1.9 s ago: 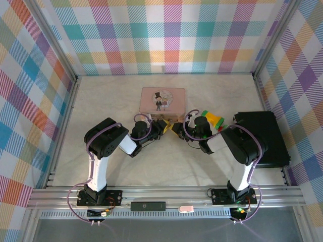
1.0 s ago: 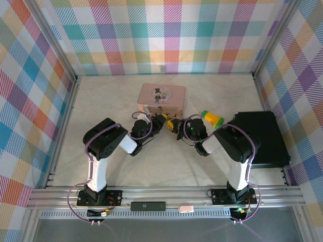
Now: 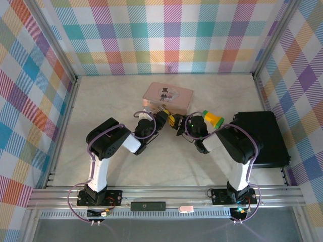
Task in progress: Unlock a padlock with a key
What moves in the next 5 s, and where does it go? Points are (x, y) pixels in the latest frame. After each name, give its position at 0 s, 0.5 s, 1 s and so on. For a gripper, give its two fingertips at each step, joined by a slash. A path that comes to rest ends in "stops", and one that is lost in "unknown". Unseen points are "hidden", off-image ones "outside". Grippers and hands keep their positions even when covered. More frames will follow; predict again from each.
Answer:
pink tin box: (168, 99) (170, 103) (170, 105) (167, 105) (164, 104) (162, 102) stops
small brass padlock: (164, 110) (164, 115) (164, 119) (163, 121) (163, 122) (164, 122) hidden hidden hidden hidden (163, 117)
robot's left gripper: (166, 111)/(167, 110) (167, 116)/(167, 115) (164, 120)/(165, 119) (160, 127)/(165, 121) (149, 123)/(155, 117) (154, 128)/(160, 123) (158, 120)/(165, 117) (159, 122)/(167, 120) (160, 120)/(164, 119) (166, 119)/(166, 118) (168, 120)/(168, 119)
robot's right gripper: (171, 114)/(171, 116) (174, 112)/(177, 118) (183, 120)/(191, 123) (184, 120)/(196, 124) (181, 109)/(195, 113) (174, 90)/(185, 94) (182, 92)/(195, 95) (190, 104)/(202, 108) (193, 102)/(204, 106) (192, 113)/(201, 118) (177, 124)/(182, 128)

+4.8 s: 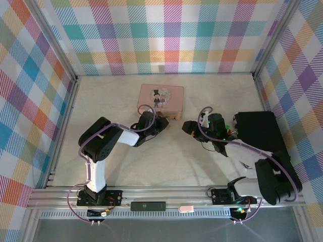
small brass padlock: (163, 117) (164, 116) (165, 116) (164, 115) (164, 113) (163, 112) (163, 110) (163, 110) (163, 109) (161, 116) (159, 120)
small metal key: hidden hidden (171, 121) (170, 121) hidden hidden hidden hidden hidden hidden (165, 125)
robot's left gripper: (167, 119)/(168, 119) (169, 117)/(169, 116) (169, 116)/(169, 115) (169, 115)/(169, 115) (168, 116)/(168, 116) (168, 116)/(169, 115) (165, 109)/(166, 108) (165, 105)/(165, 104) (165, 108)/(165, 107) (164, 115)/(164, 115) (160, 123)/(163, 120)
robot's right gripper: (183, 125)/(190, 129) (175, 123)/(178, 126) (171, 120)/(172, 122) (171, 120)/(171, 121) (171, 118)/(172, 120) (172, 118)/(172, 119) (169, 111)/(169, 111) (170, 108)/(169, 108) (169, 109)/(168, 113) (172, 114)/(174, 121) (178, 120)/(186, 125)

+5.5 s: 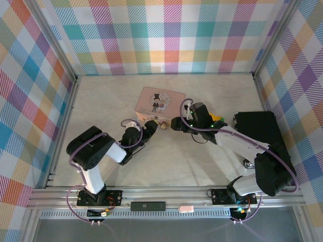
pink tin box: (160, 106) (160, 106) (161, 100) stops
small brass padlock: (161, 125) (159, 122) (163, 120) (165, 118) hidden hidden (169, 116) (168, 115) stops
small metal key: (166, 128) hidden (166, 126) hidden hidden hidden (174, 121) (174, 119) stops
robot's left gripper: (151, 126)/(156, 120) (143, 123)/(149, 117) (149, 121)/(156, 116) (159, 122)/(167, 119) (164, 120)/(169, 119) (168, 118)/(169, 118) (170, 117)/(171, 117) (171, 115)/(171, 114) stops
robot's right gripper: (173, 122)/(183, 123) (162, 123)/(173, 122) (165, 111)/(176, 110) (185, 112)/(197, 113) (193, 117)/(205, 119) (193, 120)/(203, 123) (187, 123)/(194, 127) (178, 122)/(181, 125) (174, 119)/(175, 121) (175, 117)/(175, 118) (173, 118)/(173, 118)

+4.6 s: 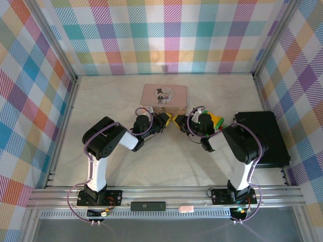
pink tin box: (164, 100) (163, 100) (164, 99) (165, 97) (165, 99) (164, 102) (164, 105) (163, 107) (163, 105) (162, 102) (162, 101)
small brass padlock: (168, 114) (167, 114) (166, 108) (167, 103) (166, 107) (163, 114) (161, 120) (161, 124) (159, 121) (161, 119) (160, 118)
small metal key: (173, 118) (172, 119) (171, 113) hidden hidden hidden (166, 124) (165, 128) hidden hidden hidden
robot's left gripper: (170, 114)/(170, 114) (169, 115)/(169, 114) (170, 110)/(170, 109) (171, 101)/(171, 100) (169, 107)/(169, 107) (163, 118)/(164, 117) (162, 121)/(162, 120) (151, 127)/(160, 118) (133, 125)/(144, 116) (139, 123)/(148, 117) (140, 121)/(147, 114)
robot's right gripper: (174, 117)/(175, 118) (173, 118)/(173, 118) (174, 113)/(174, 113) (176, 104)/(176, 104) (174, 110)/(174, 111) (173, 114)/(175, 121) (180, 117)/(187, 122) (172, 122)/(181, 124) (164, 122)/(174, 123) (165, 118)/(175, 117) (162, 123)/(174, 124)

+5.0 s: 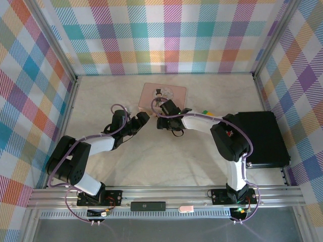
small brass padlock: (160, 118) (161, 118) hidden hidden hidden hidden (164, 129) (166, 137) (166, 141) stops
robot's left gripper: (140, 121)/(147, 114) (137, 121)/(144, 114) (136, 123)/(143, 115) (135, 124)/(142, 117) (136, 124)/(142, 116) (140, 123)/(144, 116) (135, 122)/(140, 114) (124, 116)/(134, 107) (110, 116)/(124, 107) (89, 116)/(106, 107) (91, 116)/(109, 111)
robot's right gripper: (163, 123)/(174, 124) (164, 121)/(172, 122) (168, 120)/(171, 121) (168, 120)/(171, 120) (165, 118)/(168, 118) (159, 114)/(162, 114) (162, 122)/(164, 122) (172, 141)/(175, 141) (169, 136)/(183, 135) (211, 109)/(225, 111) (217, 116)/(230, 117)

